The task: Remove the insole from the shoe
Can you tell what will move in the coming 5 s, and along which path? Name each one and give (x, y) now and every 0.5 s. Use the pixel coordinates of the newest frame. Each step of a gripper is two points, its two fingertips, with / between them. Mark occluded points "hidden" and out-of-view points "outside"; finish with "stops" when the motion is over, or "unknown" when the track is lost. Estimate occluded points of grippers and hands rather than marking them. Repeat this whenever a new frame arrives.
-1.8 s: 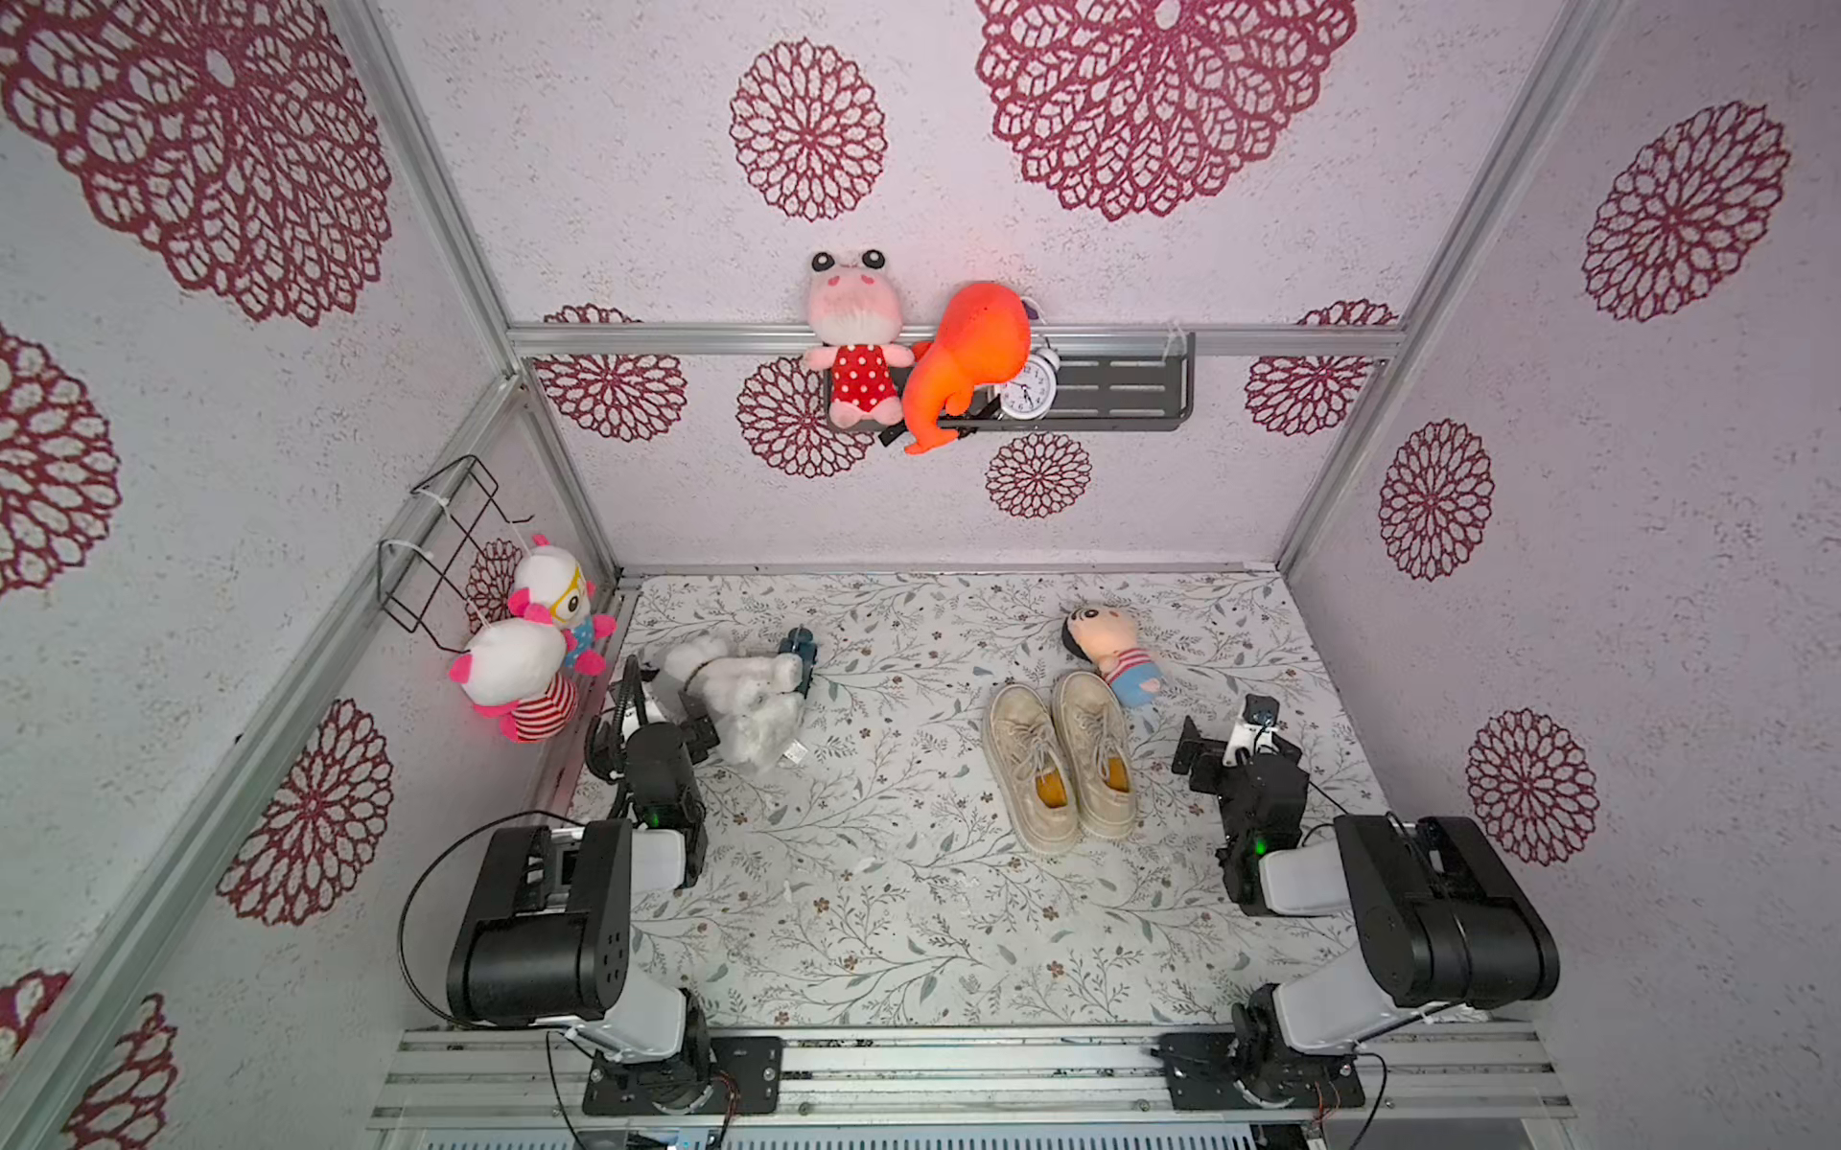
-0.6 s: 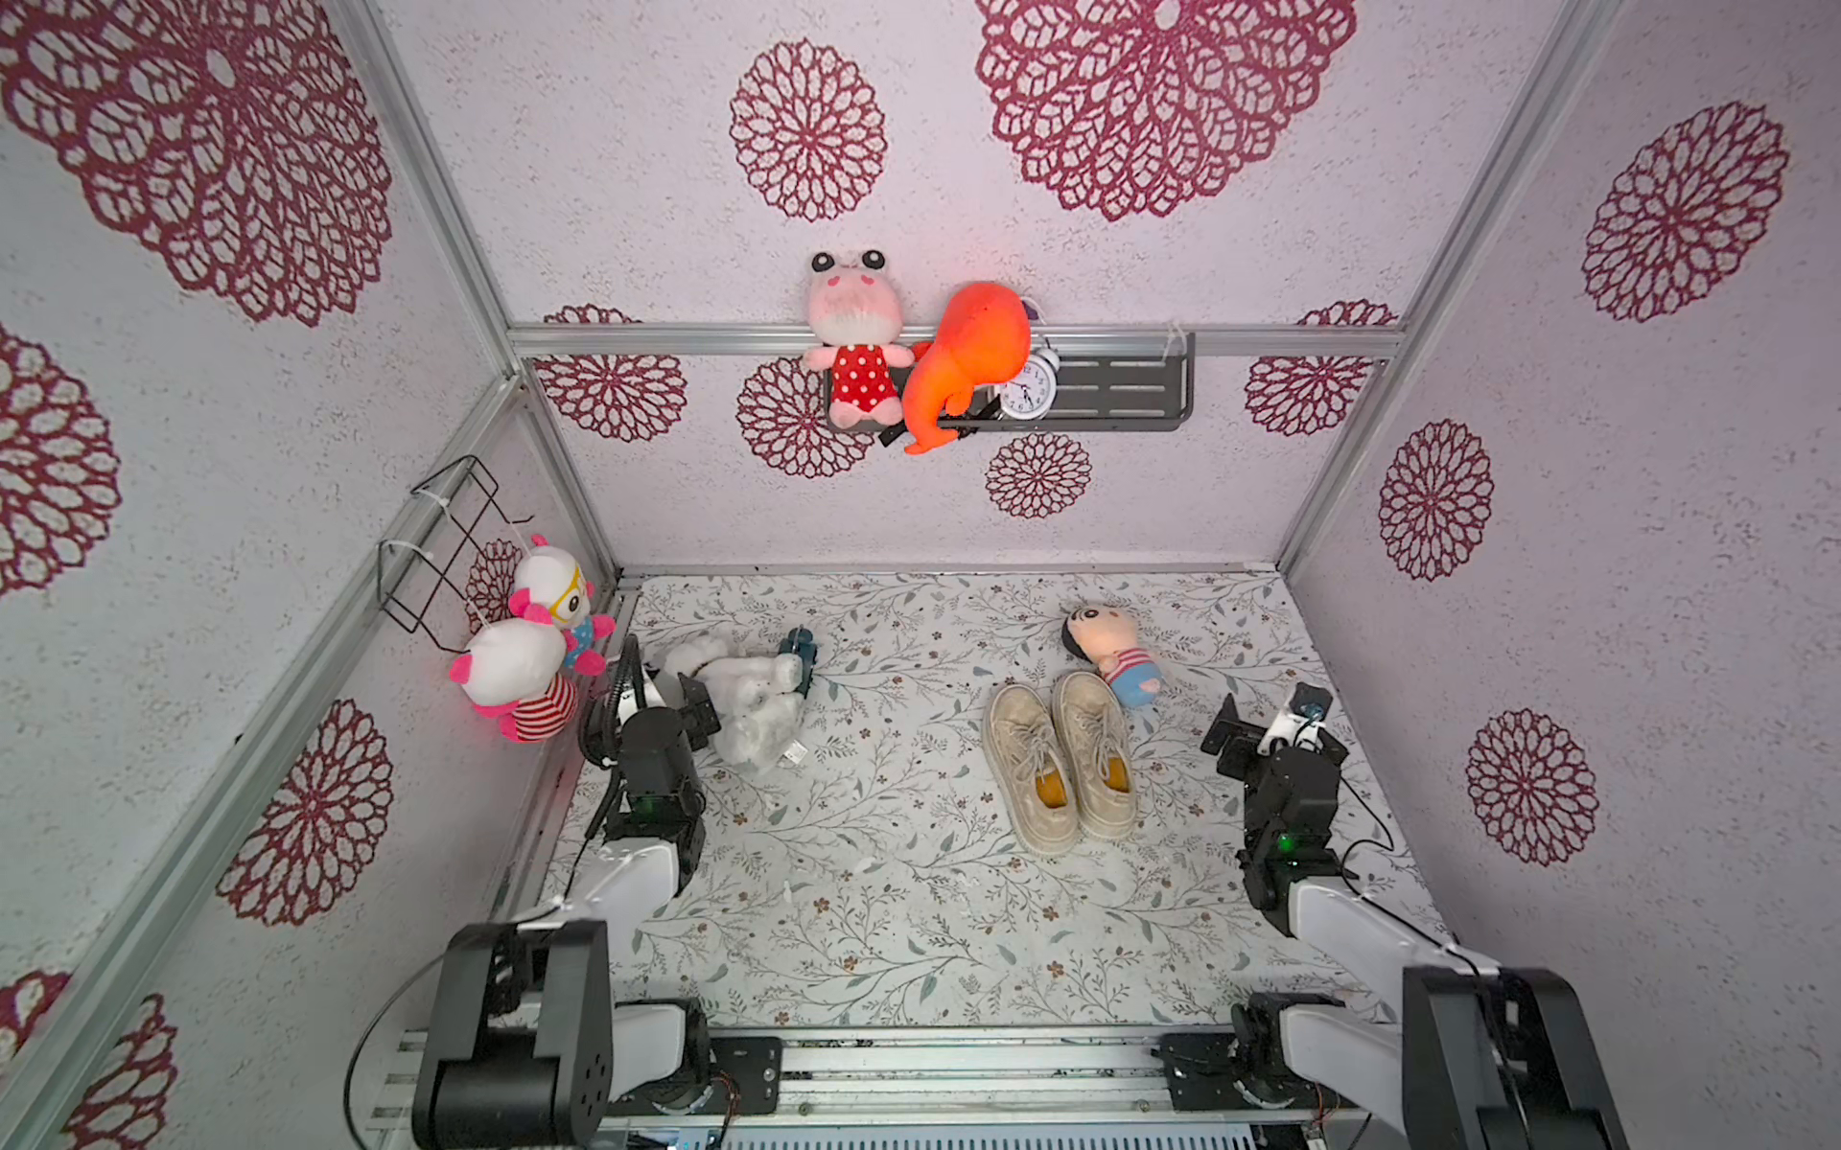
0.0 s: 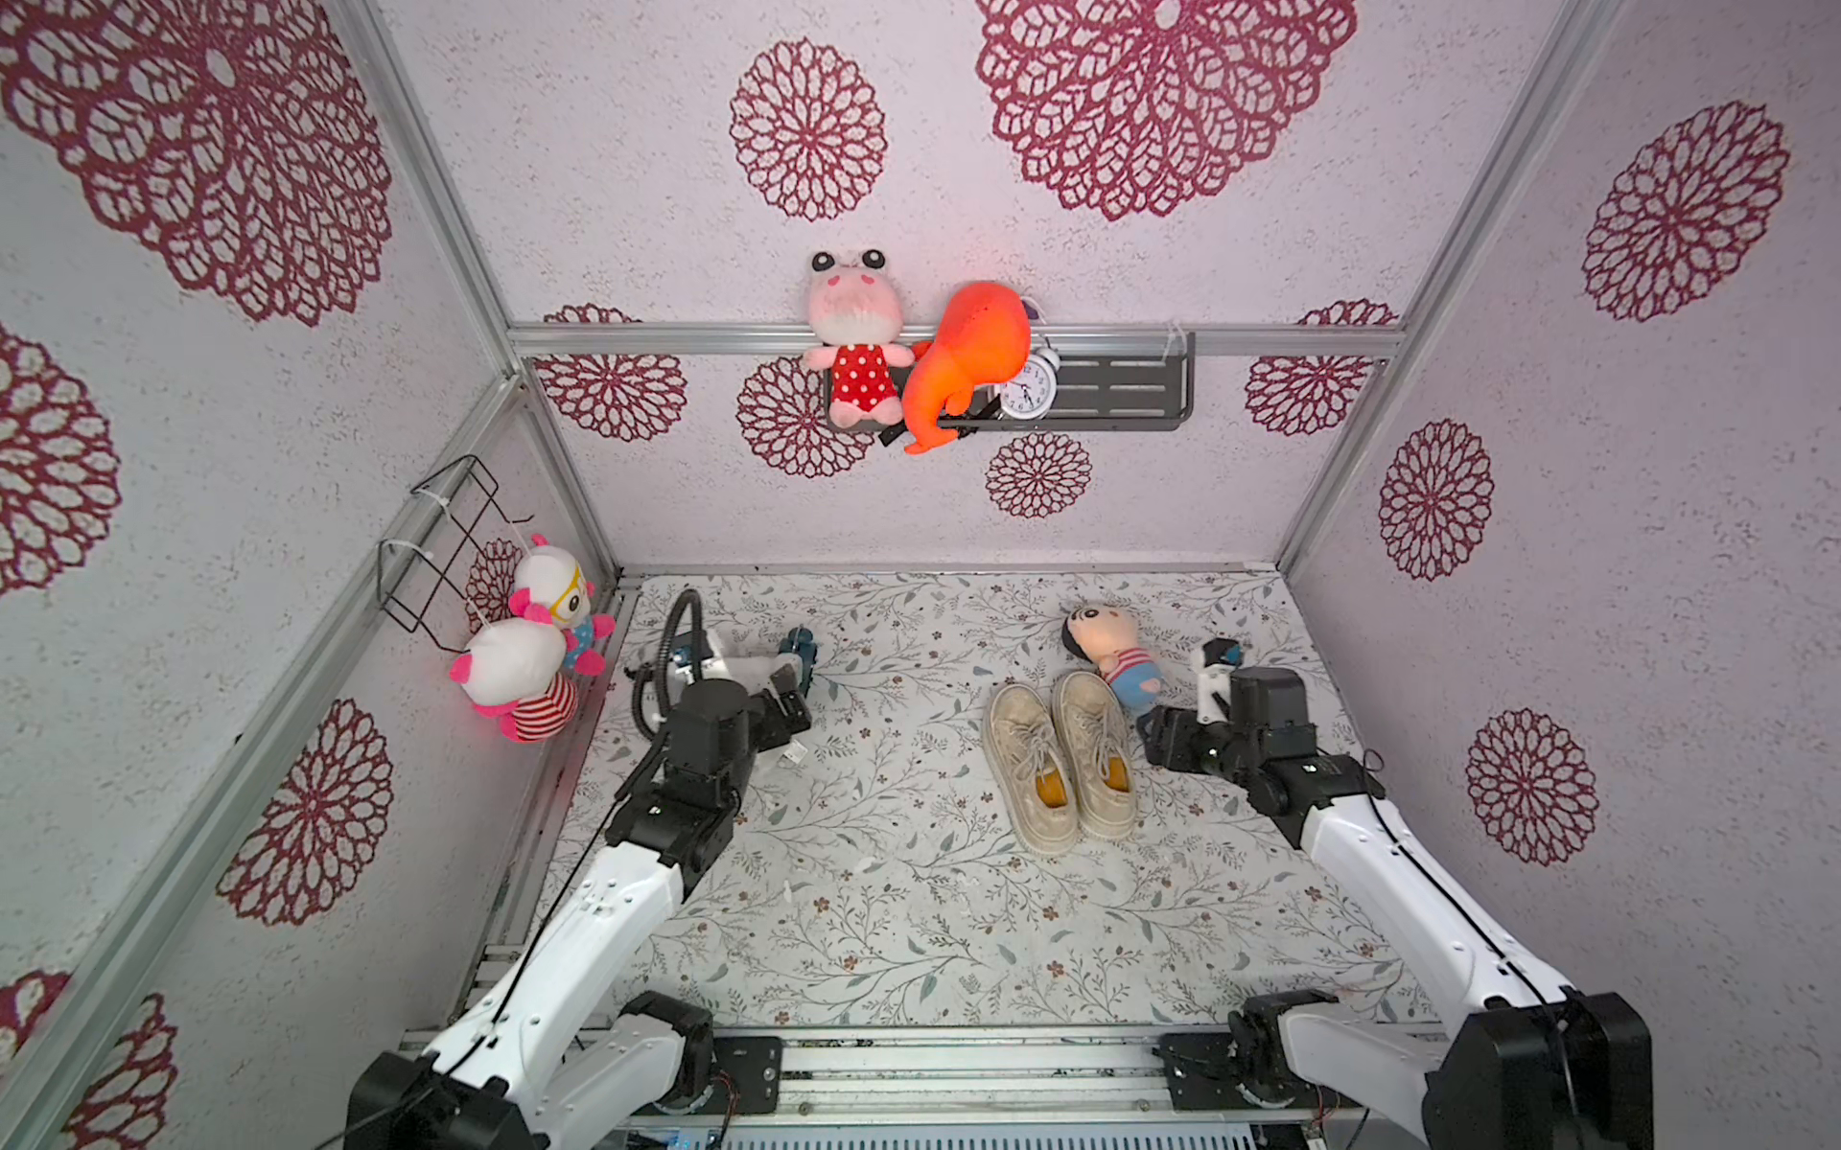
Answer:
beige sneaker with orange insole: (1030, 765) (1030, 765) (1030, 765) (1023, 762) (988, 750) stops
robot's left gripper: (716, 695)/(790, 670) (872, 729)/(937, 731) (883, 723)/(948, 729) (856, 708)/(923, 716) (886, 732)/(937, 750) (911, 736)/(953, 752) (951, 744)/(970, 752) (965, 747)/(966, 748) (946, 726)/(947, 726) (944, 731)/(946, 732) (961, 739)/(962, 739)
robot's right gripper: (1136, 724)/(1184, 729) (1062, 768)/(1092, 760) (1047, 772)/(1069, 765) (1042, 763)/(1045, 762) (989, 742)/(991, 741) (994, 743)/(1009, 735) (1001, 734)/(1026, 730) (1011, 740)/(1037, 739) (987, 753)/(1017, 750) (1006, 759)/(1014, 758) (1018, 749)/(1036, 745)

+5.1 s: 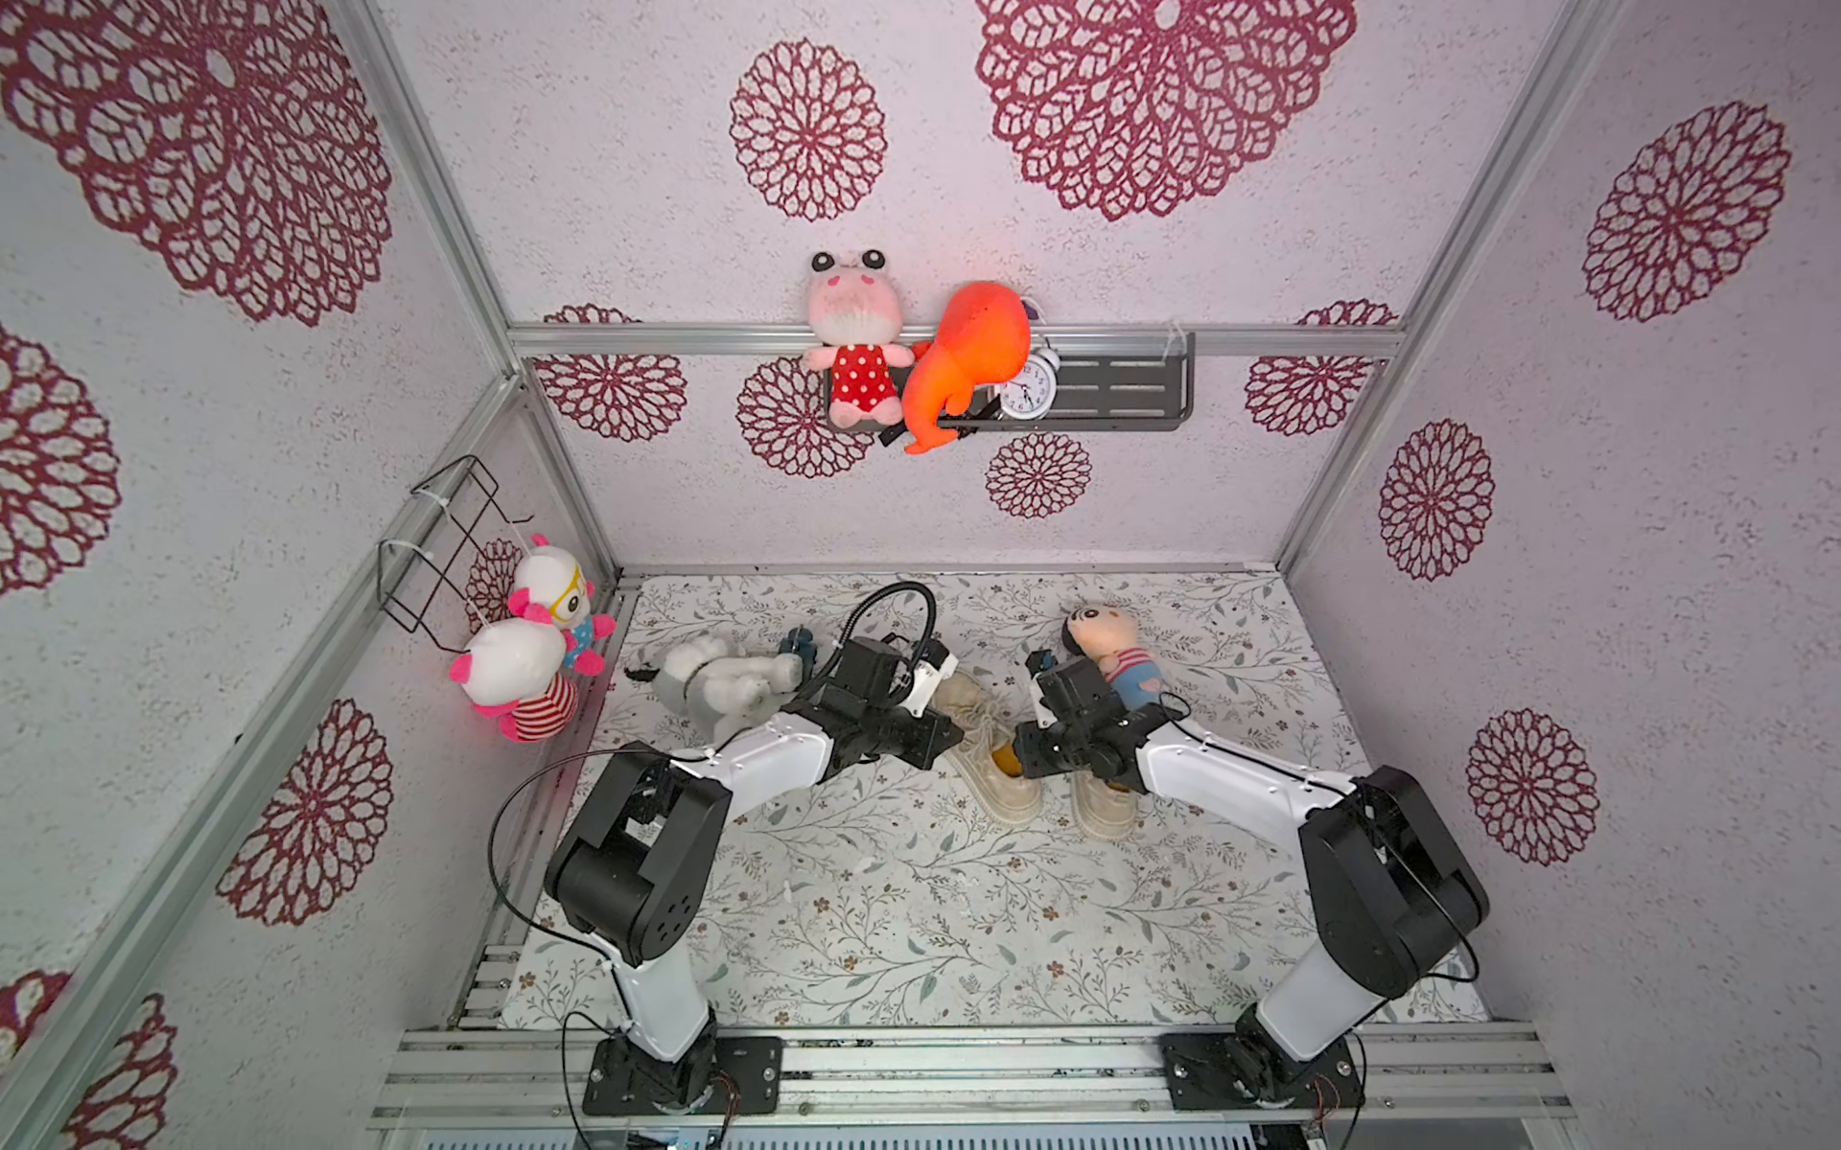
robot's left gripper: (959, 735)/(961, 736) (964, 720)/(965, 720) (971, 705)/(973, 706) (971, 705)/(973, 705) (971, 697)/(973, 698) (981, 688)/(983, 688) (948, 734)/(980, 732) (976, 755)/(991, 753) (984, 737)/(986, 736) (984, 703)/(985, 702) (985, 702)/(986, 700)
robot's right gripper: (1015, 748)/(1037, 744) (998, 747)/(1016, 744) (977, 759)/(1003, 754) (988, 745)/(1001, 742) (980, 743)/(1009, 737) (991, 719)/(1023, 718) (1012, 720)/(1044, 722) (1021, 726)/(1052, 728) (1019, 733)/(1049, 733) (992, 737)/(1021, 724) (985, 740)/(1007, 735)

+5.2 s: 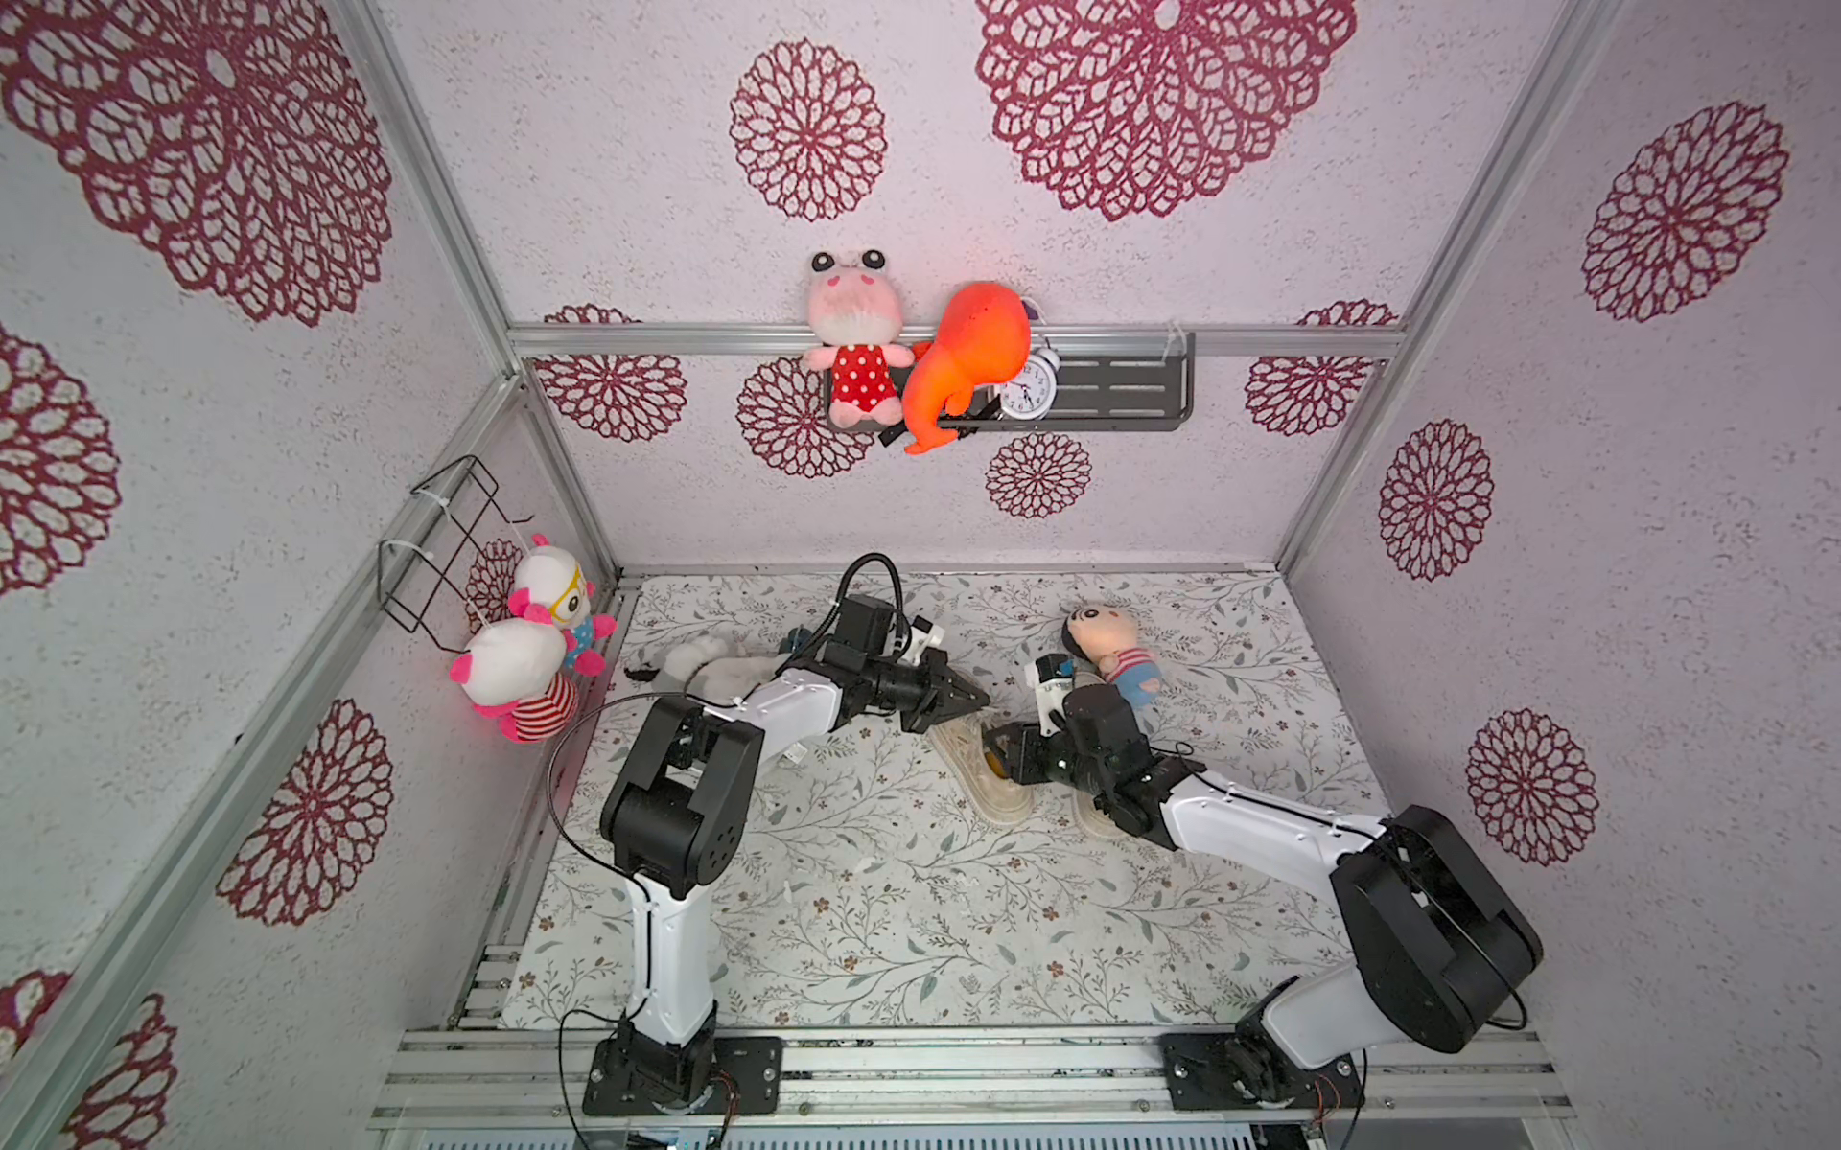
robot's left gripper: (985, 701)/(986, 700) (985, 700)/(986, 699) (985, 700)/(986, 698) (984, 701)/(986, 698) (952, 702)/(975, 677) (930, 710)/(956, 694) (926, 719)/(951, 706) (863, 688)/(889, 671) (893, 687)/(922, 671) (899, 707)/(927, 691) (902, 705)/(930, 689)
robot's right gripper: (987, 736)/(1007, 735) (989, 720)/(1003, 721) (986, 714)/(995, 715) (990, 708)/(992, 709) (1000, 715)/(1002, 715) (1009, 701)/(1012, 701) (992, 668)/(994, 667) (909, 743)/(930, 729) (1004, 725)/(1029, 714) (982, 749)/(1004, 731) (990, 752)/(1013, 731)

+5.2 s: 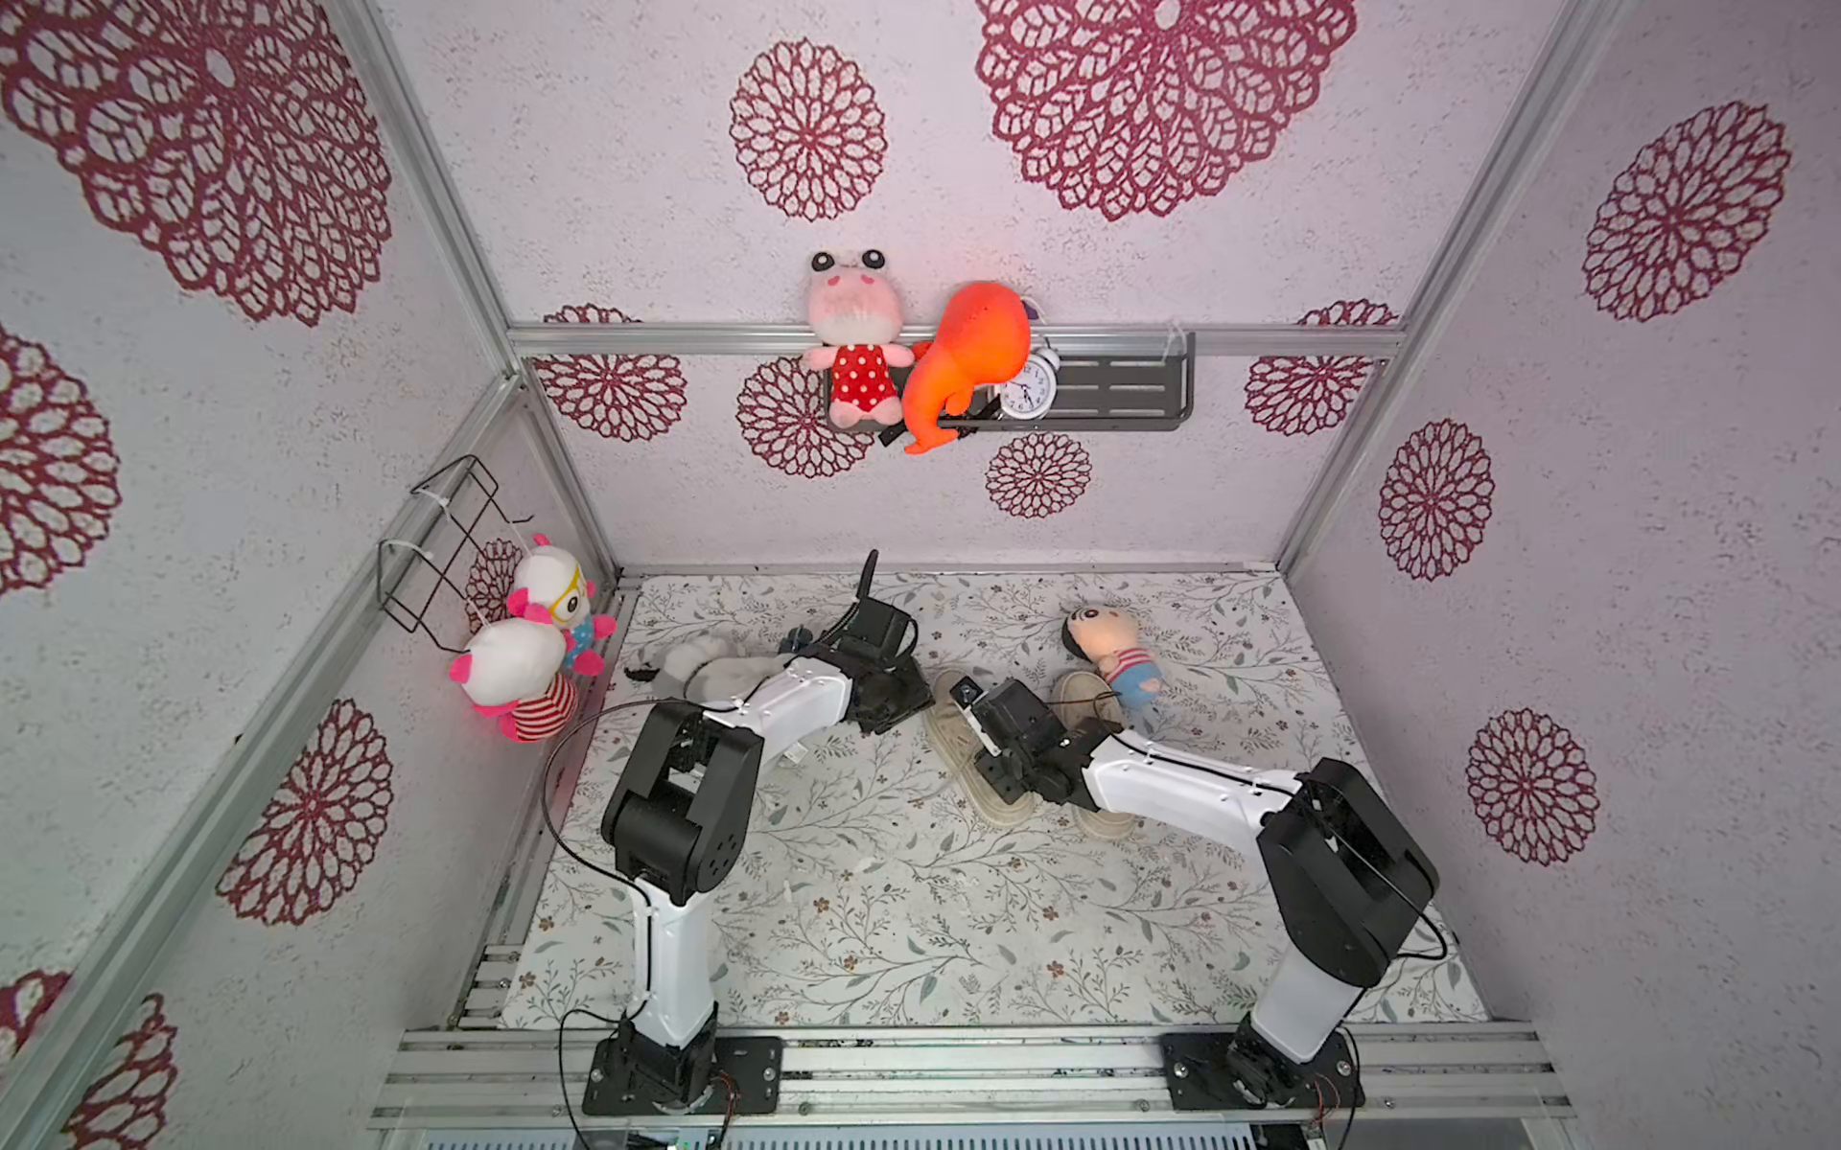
robot's left gripper: (903, 712)/(931, 696) (908, 718)/(938, 700) (919, 715)/(947, 699) (922, 713)/(947, 699) (923, 713)/(948, 699) (925, 714)/(949, 700) (925, 714)/(950, 700) (830, 662)/(859, 639) (836, 710)/(869, 703) (926, 780)/(946, 801) (923, 771)/(939, 796)
robot's right gripper: (994, 760)/(1017, 738) (999, 740)/(1002, 736) (998, 739)/(1000, 738) (999, 729)/(1002, 728) (996, 689)/(998, 688) (994, 644)/(997, 643) (986, 620)/(988, 620) (929, 677)/(931, 676) (913, 681)/(942, 670) (1025, 685)/(1058, 678) (1042, 691)/(1076, 685)

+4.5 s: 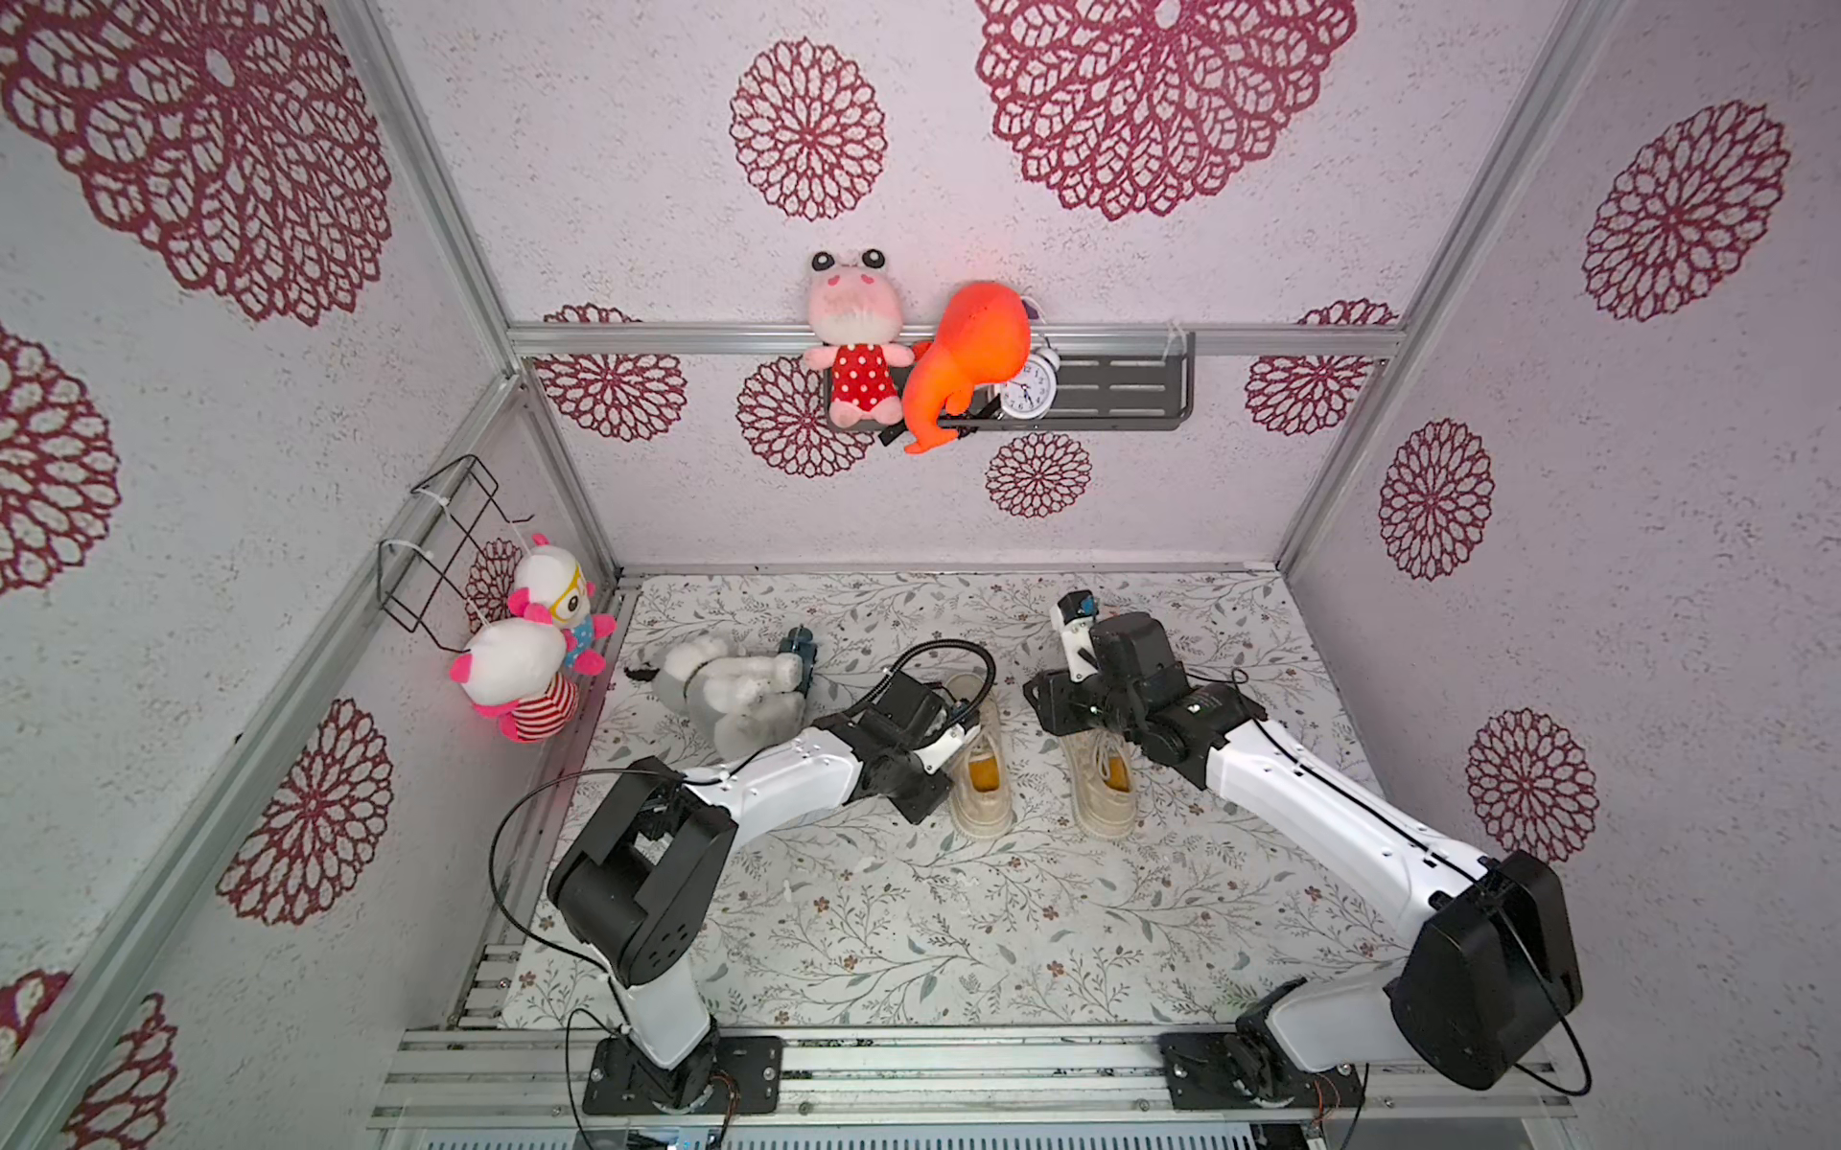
beige sneaker with orange insole: (972, 753) (972, 753) (972, 753) (972, 753) (972, 753) (972, 753) (972, 753) (972, 753) (972, 753) (974, 774) (980, 789)
robot's left gripper: (925, 779)/(944, 800) (923, 771)/(939, 796) (935, 779)/(940, 789) (939, 773)/(940, 775) (1016, 736)/(1020, 737) (1028, 723)/(1076, 720) (908, 621)/(960, 605) (873, 656)/(921, 634) (861, 652)/(909, 629) (858, 660)/(904, 639) (861, 678)/(907, 660)
robot's right gripper: (1026, 689)/(1060, 683) (1043, 690)/(1078, 685) (1086, 678)/(1121, 676) (1098, 685)/(1132, 685) (1097, 691)/(1130, 691) (1108, 711)/(1140, 713) (1031, 728)/(1056, 733) (984, 749)/(1013, 746) (985, 766)/(1003, 761) (998, 771)/(1000, 769) (1016, 791)/(1020, 785)

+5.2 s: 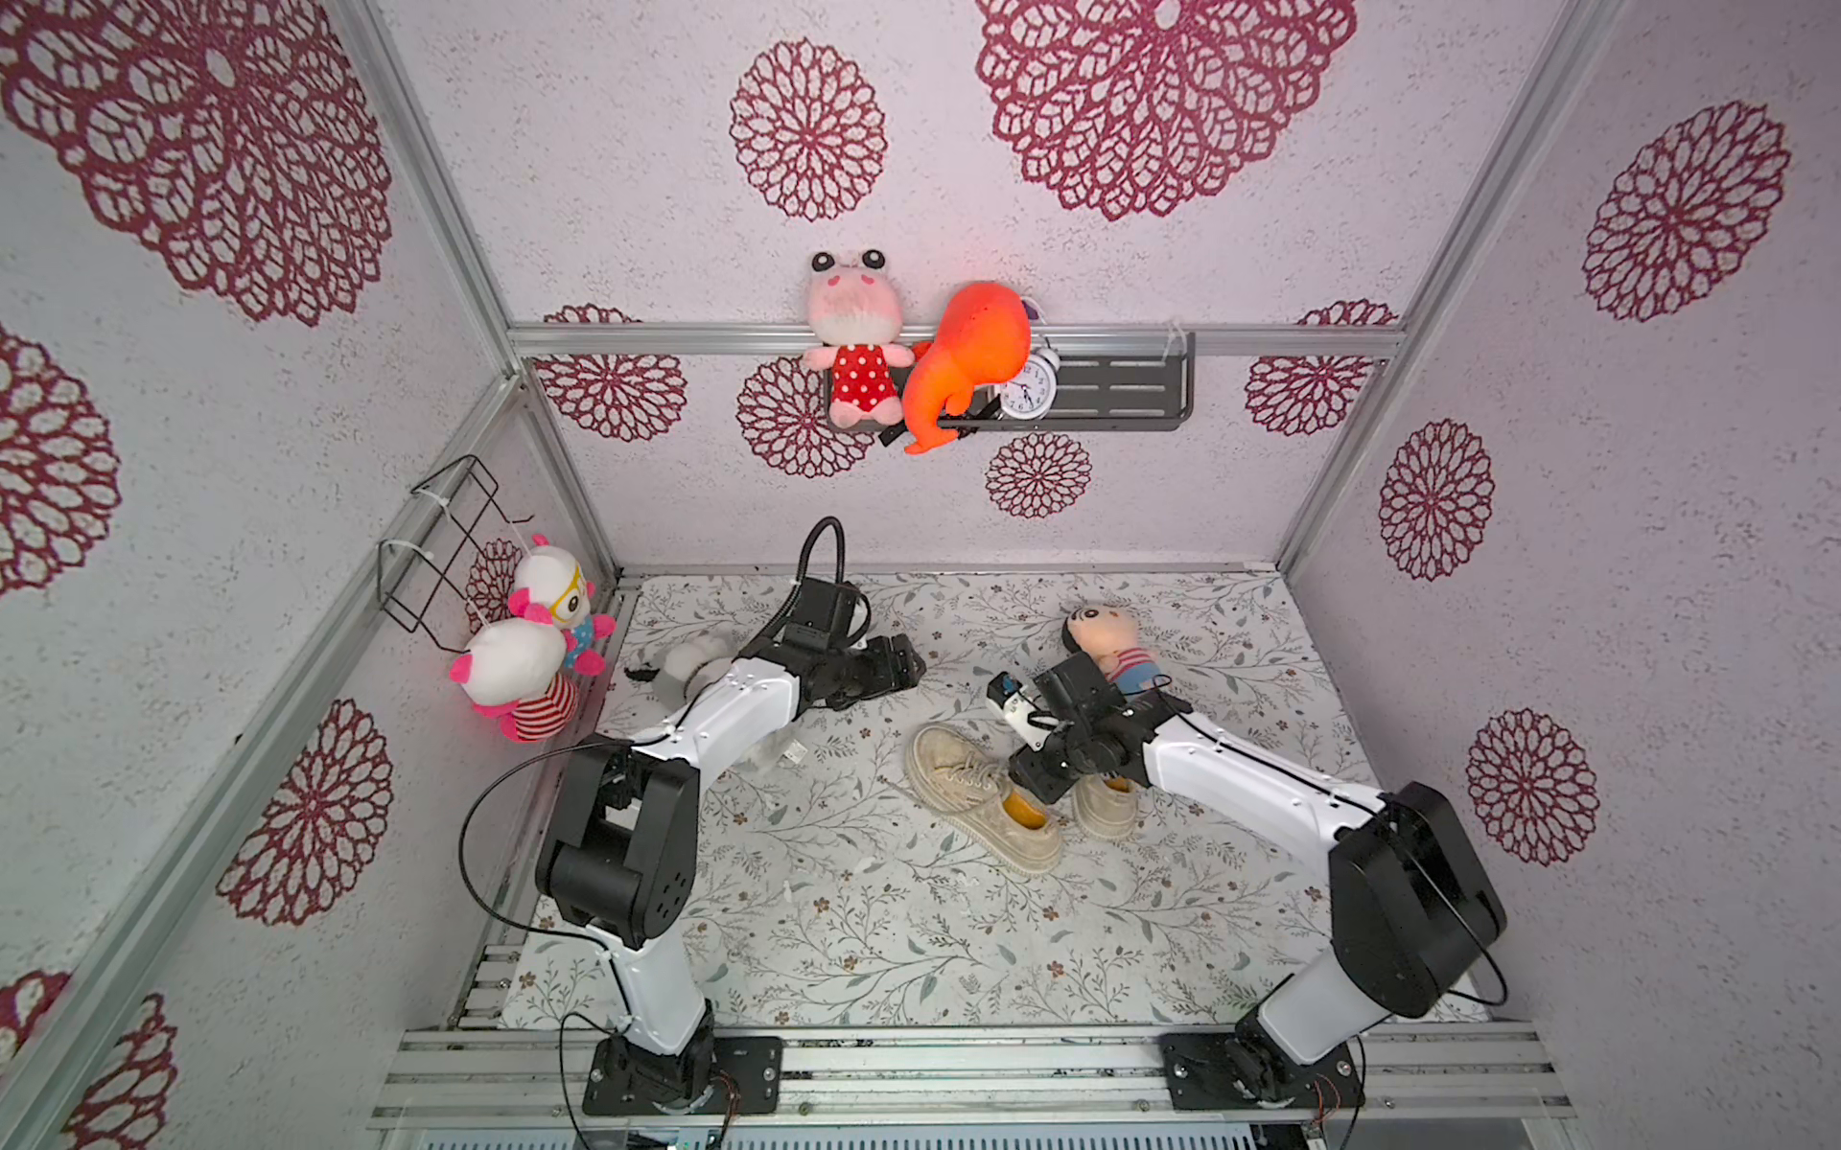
robot's left gripper: (875, 683)/(924, 667) (881, 723)/(929, 709) (890, 755)/(937, 743) (895, 760)/(940, 750) (901, 764)/(937, 758) (906, 768)/(934, 766) stops
robot's right gripper: (1013, 777)/(1033, 759) (1001, 756)/(1027, 773) (985, 750)/(1004, 782) (991, 747)/(1012, 780) (973, 754)/(994, 786) (970, 739)/(984, 767) (955, 729)/(968, 752) (972, 714)/(990, 734) (952, 697)/(972, 716) (982, 677)/(1008, 701) (985, 644)/(1014, 669)

